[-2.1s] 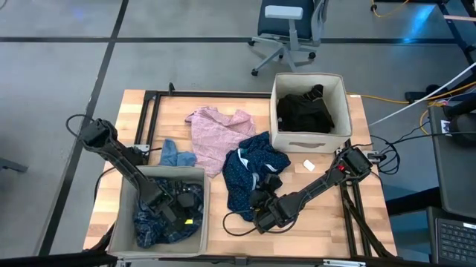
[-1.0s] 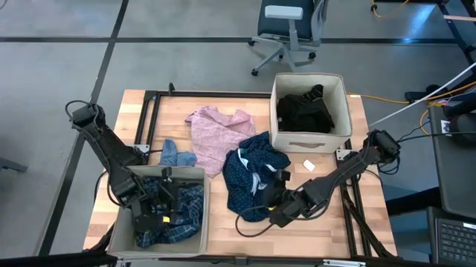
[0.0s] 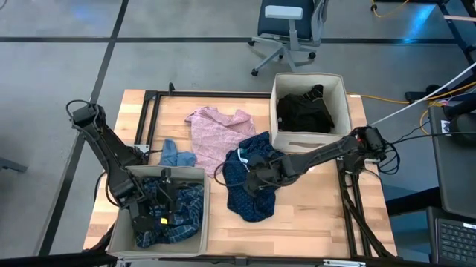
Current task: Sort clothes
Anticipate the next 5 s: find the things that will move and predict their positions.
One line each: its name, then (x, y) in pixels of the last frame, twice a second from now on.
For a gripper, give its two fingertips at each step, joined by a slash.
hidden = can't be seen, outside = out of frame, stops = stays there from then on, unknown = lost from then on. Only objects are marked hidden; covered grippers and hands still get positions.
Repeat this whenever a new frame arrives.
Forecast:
navy dotted shirt: (253, 175) (253, 174) (253, 174) (253, 174) (253, 174) (252, 177) (236, 173) (195, 171) (172, 184) (169, 198) (169, 203)
robot's left gripper: (191, 190)/(192, 198) (191, 190)/(191, 198) (191, 190)/(191, 198) (191, 190)/(192, 199) (191, 191)/(192, 199) (186, 195)/(186, 203) (174, 181)/(172, 190) (167, 165)/(164, 173) (155, 145)/(151, 153) (153, 140)/(149, 148) (155, 143)/(152, 152)
robot's right gripper: (247, 181)/(258, 167) (246, 190)/(255, 176) (247, 189)/(255, 176) (250, 183)/(252, 181) (250, 186)/(251, 183) (246, 189)/(247, 187) (233, 178)/(234, 175) (199, 169)/(201, 165) (175, 181)/(175, 176) (168, 199)/(167, 195) (174, 213)/(173, 201)

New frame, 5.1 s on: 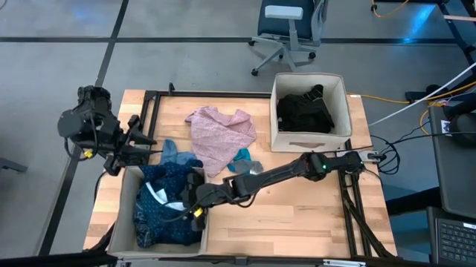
robot's left gripper: (156, 144)/(152, 153) (169, 156)/(168, 165) (169, 143)/(172, 149) (170, 167)/(171, 174) (173, 178)/(172, 185) (170, 198)/(166, 204) (169, 199)/(168, 207) (169, 202)/(169, 209) (175, 191)/(174, 200) (179, 184)/(178, 193) (180, 181)/(180, 189)
robot's right gripper: (175, 213)/(174, 199) (200, 211)/(201, 191) (237, 193)/(241, 177) (224, 201)/(229, 186) (205, 211)/(209, 195) (203, 204)/(209, 188) (204, 204)/(209, 188) (205, 204)/(209, 188) (238, 195)/(241, 179) (260, 174)/(262, 161) (250, 175)/(255, 162)

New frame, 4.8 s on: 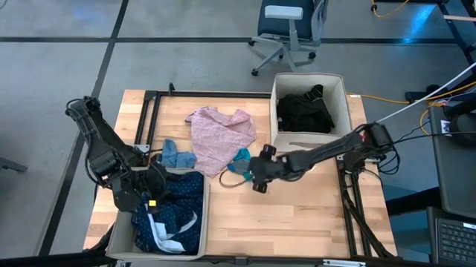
gray sock: (248, 167) (248, 167) (247, 166) (237, 165) (233, 163) (231, 161) (230, 160) (229, 161) (203, 174) (178, 187) (174, 191)
robot's left gripper: (180, 181)/(180, 190) (180, 181)/(180, 189) (181, 180)/(181, 189) (184, 173)/(184, 182) (198, 165)/(200, 174) (222, 162)/(224, 170) (230, 156)/(232, 163) (232, 159)/(232, 160) (222, 166)/(222, 166) (176, 183)/(176, 183) (169, 189)/(169, 190)
robot's right gripper: (250, 174)/(255, 160) (250, 173)/(255, 160) (252, 164)/(255, 159) (248, 158)/(248, 157) (235, 156)/(236, 155) (234, 156)/(235, 156) (234, 156)/(235, 155) (232, 160)/(233, 158) (252, 173)/(255, 160) (257, 175)/(262, 163) (253, 175)/(258, 163)

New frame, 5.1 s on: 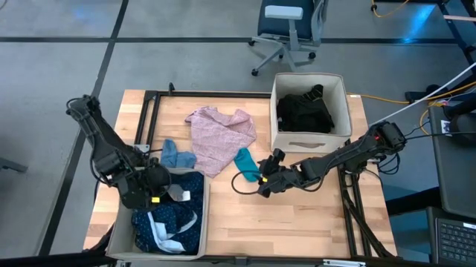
teal sock: (246, 165) (246, 165) (246, 165) (245, 170) (244, 171) (238, 171) (233, 171) (227, 171) (224, 171) (222, 177) (179, 193)
robot's left gripper: (170, 188)/(170, 190) (163, 189)/(161, 199) (180, 177)/(179, 189) (181, 178)/(180, 190) (181, 178)/(180, 190) (183, 174)/(183, 186) (201, 169)/(201, 180) (221, 167)/(221, 178) (226, 167)/(226, 172) (222, 173)/(222, 173) (180, 181)/(180, 181)
robot's right gripper: (253, 175)/(258, 163) (250, 176)/(255, 165) (249, 174)/(254, 163) (250, 184)/(253, 174) (250, 189)/(252, 178) (252, 180)/(252, 179) (242, 174)/(242, 173) (232, 171)/(232, 170) (228, 174)/(228, 173) (231, 184)/(231, 175) (239, 177)/(240, 168)

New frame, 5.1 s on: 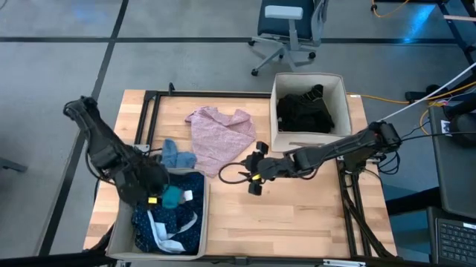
teal sock: (171, 197) (169, 200) (163, 202) (160, 203) (160, 203) stops
pink shirt: (219, 137) (219, 137) (219, 137) (219, 137) (219, 137) (225, 144) (239, 167) (245, 183) stops
robot's left gripper: (174, 186)/(174, 186) (169, 193)/(169, 196) (158, 200)/(158, 208) (167, 178)/(165, 187) (174, 174)/(173, 183) (177, 177)/(176, 186) stops
robot's right gripper: (239, 173)/(241, 163) (238, 174)/(240, 165) (235, 173)/(238, 162) (228, 163)/(235, 148) (220, 144)/(228, 134) (230, 156)/(236, 146) (246, 185)/(250, 175) (249, 187)/(253, 175) (237, 171)/(244, 155) (240, 171)/(246, 159) (242, 168)/(243, 165)

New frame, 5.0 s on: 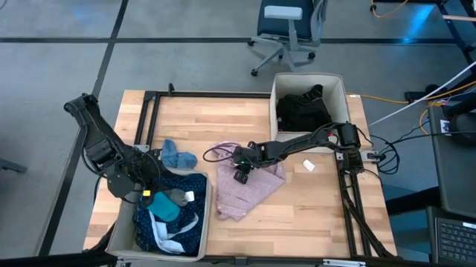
pink shirt: (245, 180) (245, 180) (247, 181) (249, 176) (246, 151) (258, 111) (238, 124) (206, 154) (165, 195) (168, 200) (171, 199)
robot's left gripper: (177, 178)/(176, 187) (177, 178)/(176, 187) (177, 178)/(176, 187) (177, 178)/(176, 187) (177, 178)/(176, 187) (177, 178)/(176, 187) (177, 177)/(176, 187) (169, 160)/(167, 170) (162, 139)/(160, 149) (163, 140)/(161, 150) (164, 143)/(163, 153)
robot's right gripper: (242, 168)/(243, 165) (242, 168)/(243, 166) (247, 172)/(248, 169) (248, 167)/(249, 164) (244, 149)/(245, 146) (260, 102)/(262, 98) (259, 93)/(261, 89) (216, 143)/(216, 138) (176, 183)/(175, 178) (174, 198)/(173, 191) (184, 199)/(182, 180)

